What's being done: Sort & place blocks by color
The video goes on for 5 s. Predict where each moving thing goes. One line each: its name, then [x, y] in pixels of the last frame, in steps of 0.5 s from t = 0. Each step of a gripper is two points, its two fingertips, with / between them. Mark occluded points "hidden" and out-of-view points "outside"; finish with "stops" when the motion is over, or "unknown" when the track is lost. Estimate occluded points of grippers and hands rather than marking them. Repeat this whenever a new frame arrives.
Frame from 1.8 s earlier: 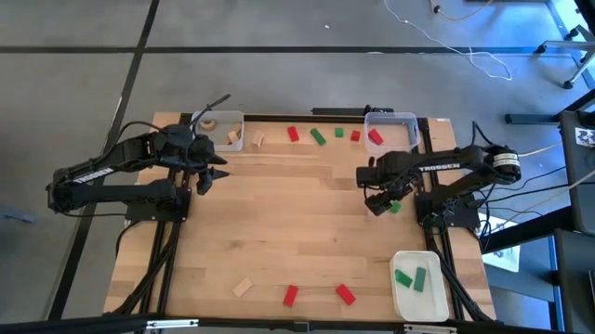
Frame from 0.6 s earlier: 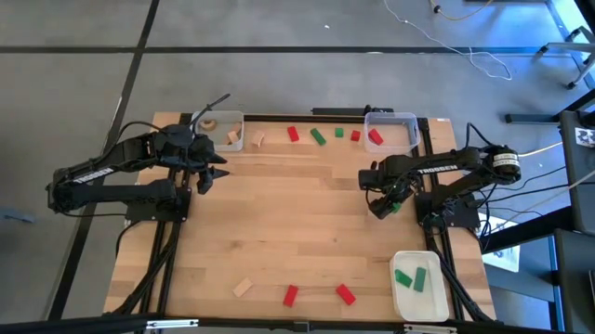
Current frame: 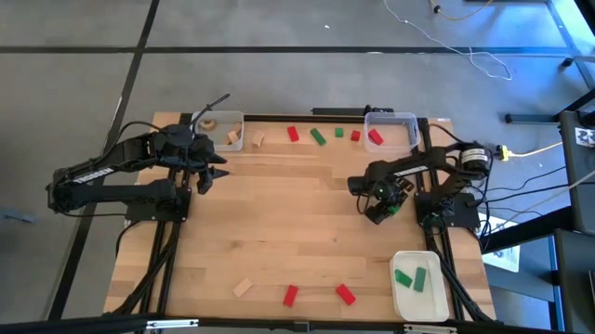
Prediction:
green cube block: [393, 208] [383, 204] hidden hidden hidden hidden hidden hidden [404, 295] [397, 293] [394, 292]
white tray: [419, 286] [419, 286] [419, 286] [419, 286] [419, 286] [419, 286] [419, 286] [418, 286] [413, 287] [408, 286] [405, 286]
robot's left gripper: [227, 162]/[229, 173] [227, 162]/[229, 173] [227, 162]/[229, 173] [227, 162]/[229, 173] [227, 161]/[229, 172] [227, 161]/[229, 172] [227, 160]/[229, 172] [227, 160]/[229, 171] [226, 161]/[228, 171] [223, 165]/[225, 175] [224, 180]/[224, 190]
robot's right gripper: [390, 215]/[399, 207] [381, 210]/[386, 205] [375, 211]/[379, 204] [380, 234]/[387, 228] [409, 272]/[418, 269] [417, 291]/[427, 290] [406, 292]/[415, 291] [402, 294]/[415, 292] [389, 292]/[406, 290] [385, 269]/[402, 268] [369, 231]/[385, 227]

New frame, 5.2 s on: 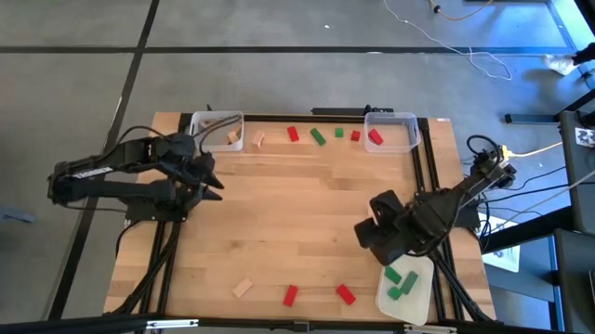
robot's left gripper: [224, 189]/[223, 199] [233, 201]/[233, 210] [238, 238]/[242, 248] [225, 261]/[230, 271] [243, 276]/[247, 287] [240, 283]/[245, 293] [242, 279]/[247, 289] [242, 279]/[248, 290] [242, 279]/[248, 289] [240, 274]/[244, 280] [240, 254]/[245, 259]
robot's right gripper: [367, 223]/[382, 216] [364, 203]/[378, 192] [366, 183]/[379, 170] [361, 170]/[375, 158] [359, 180]/[370, 166] [340, 193]/[345, 176] stops

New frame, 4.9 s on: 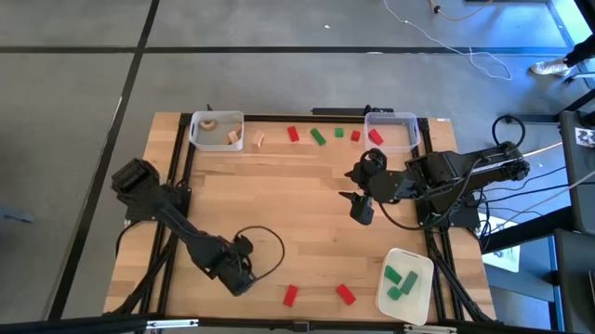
robot's left gripper: [240, 262]/[245, 267] [240, 212]/[245, 216] [234, 150]/[240, 152] [223, 125]/[229, 127] [223, 130]/[228, 132] [222, 128]/[230, 132] [251, 126]/[259, 131] [256, 131]/[264, 135] [254, 135]/[263, 139] stops

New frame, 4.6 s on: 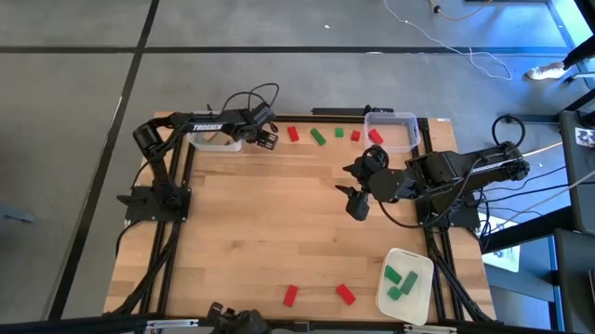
robot's left gripper: [255, 135]/[263, 138] [255, 136]/[263, 140] [253, 139]/[261, 144] [251, 145]/[259, 150] [256, 143]/[263, 149] [259, 137]/[267, 142] [256, 136]/[264, 141] [256, 142]/[263, 147] [259, 147]/[261, 148] [259, 128]/[260, 130] [223, 120]/[225, 121]

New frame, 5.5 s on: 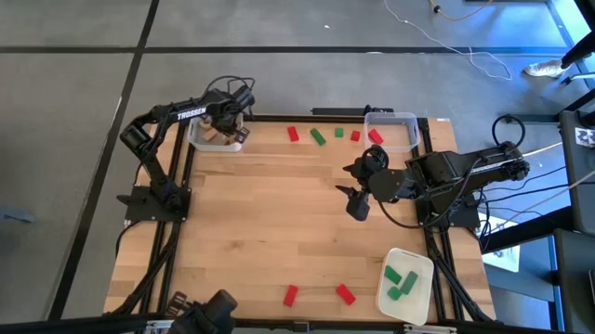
long green block: [318, 136] [318, 136] [318, 136] [318, 136] [318, 136] hidden [318, 136] [318, 136] [318, 137] [320, 137] [330, 153]
robot's left gripper: [223, 129]/[225, 130] [223, 126]/[228, 129] [230, 118]/[235, 122] [231, 122]/[236, 127] [230, 122]/[235, 127] [228, 120]/[233, 124] [224, 115]/[229, 120] [224, 115]/[229, 120] [224, 115]/[229, 120] [224, 115]/[229, 120] [230, 118]/[234, 123]
robot's right gripper: [336, 187]/[343, 170] [336, 187]/[343, 170] [337, 204]/[341, 186] [320, 169]/[330, 157] [331, 135]/[344, 129] [319, 133]/[331, 127] [316, 144]/[326, 137] [317, 147]/[327, 140] [319, 145]/[323, 142] [323, 146]/[327, 143] [335, 159]/[339, 156]

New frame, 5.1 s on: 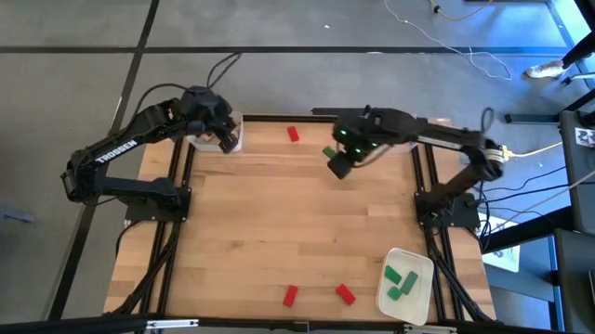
long green block: [332, 155] hidden [408, 273] [408, 276] [409, 279] [407, 289] [404, 301] stops
robot's left gripper: [233, 119]/[236, 125] [254, 136]/[254, 142] [256, 132]/[255, 139] [255, 131]/[254, 137] stops
robot's right gripper: [338, 164]/[342, 161] [375, 219]/[380, 215] [407, 266]/[414, 263] [405, 281]/[411, 278] [405, 279]/[411, 276] [396, 279]/[408, 274] [361, 248]/[373, 245] [344, 271]/[354, 265] [346, 298]/[356, 290] stops

